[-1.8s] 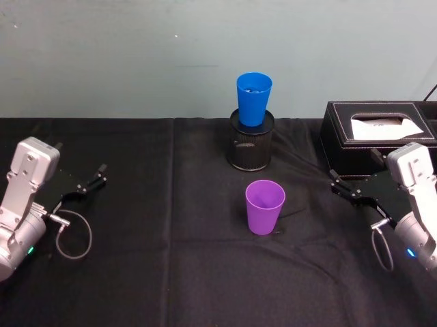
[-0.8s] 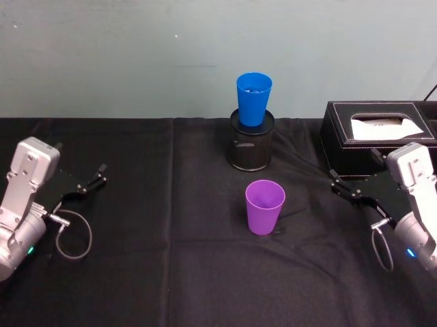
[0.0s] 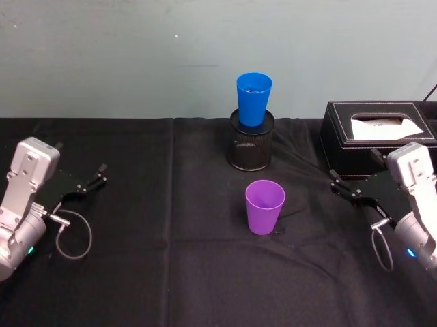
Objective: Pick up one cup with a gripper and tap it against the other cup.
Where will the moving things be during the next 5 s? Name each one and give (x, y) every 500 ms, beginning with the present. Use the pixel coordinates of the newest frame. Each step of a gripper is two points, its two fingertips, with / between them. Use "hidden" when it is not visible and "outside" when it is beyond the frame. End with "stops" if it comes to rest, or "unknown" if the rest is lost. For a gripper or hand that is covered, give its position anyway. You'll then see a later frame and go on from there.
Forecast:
purple plastic cup: (264, 206) (264, 206) (264, 206) (264, 206) (264, 206) (264, 206) (264, 206) (264, 205) (265, 204) (268, 188) (270, 174)
robot's right gripper: (333, 174)/(372, 153) (330, 169)/(369, 148) (310, 207)/(346, 182) (283, 230)/(316, 202) (262, 222)/(294, 195) (253, 211)/(284, 187) (241, 206)/(273, 183) (240, 206)/(271, 182) (244, 202)/(268, 184) (248, 182)/(273, 163) (248, 165)/(274, 147)

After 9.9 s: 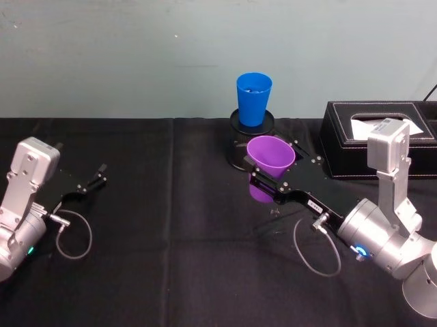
purple plastic cup: (269, 168) (269, 168) (269, 168) (266, 161) (259, 143) (254, 131) (253, 125) (253, 118) (253, 112) (251, 108) (250, 103)
robot's right gripper: (246, 161)/(272, 141) (246, 161)/(272, 141) (246, 161)/(272, 141) (244, 156)/(270, 137) (238, 131)/(264, 117) (233, 122)/(259, 110) (233, 112)/(258, 100) (233, 106)/(259, 94) (233, 101)/(259, 90) (232, 95)/(258, 84) (230, 91)/(256, 80)

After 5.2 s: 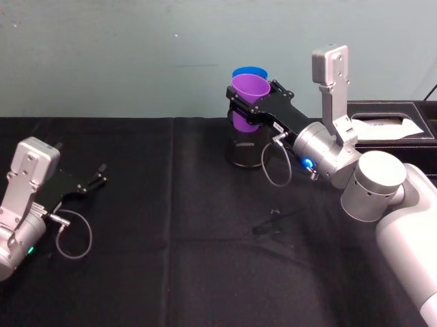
purple plastic cup: (249, 102) (249, 102) (249, 102) (249, 102) (249, 102) (249, 102) (249, 102) (249, 102) (249, 102) (251, 105) (256, 115)
robot's right gripper: (229, 91)/(255, 80) (229, 91)/(255, 80) (229, 91)/(255, 80) (229, 91)/(255, 80) (229, 91)/(255, 80) (229, 91)/(255, 80) (229, 91)/(255, 80) (229, 91)/(255, 80) (229, 91)/(255, 80) (228, 94)/(254, 82) (234, 103)/(260, 90)

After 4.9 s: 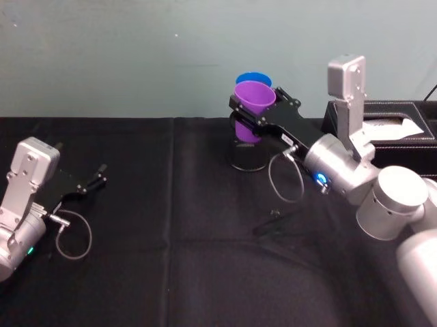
purple plastic cup: (253, 110) (264, 135) (273, 172) (279, 204) (274, 206) (270, 207) stops
robot's right gripper: (232, 100)/(258, 87) (243, 124)/(269, 109) (253, 168)/(278, 151) (257, 199)/(283, 180) (253, 202)/(278, 184) (250, 201)/(275, 184) (249, 201)/(275, 185) (246, 203)/(277, 184) (245, 205)/(279, 183) (254, 188)/(290, 167) (292, 155)/(332, 144)

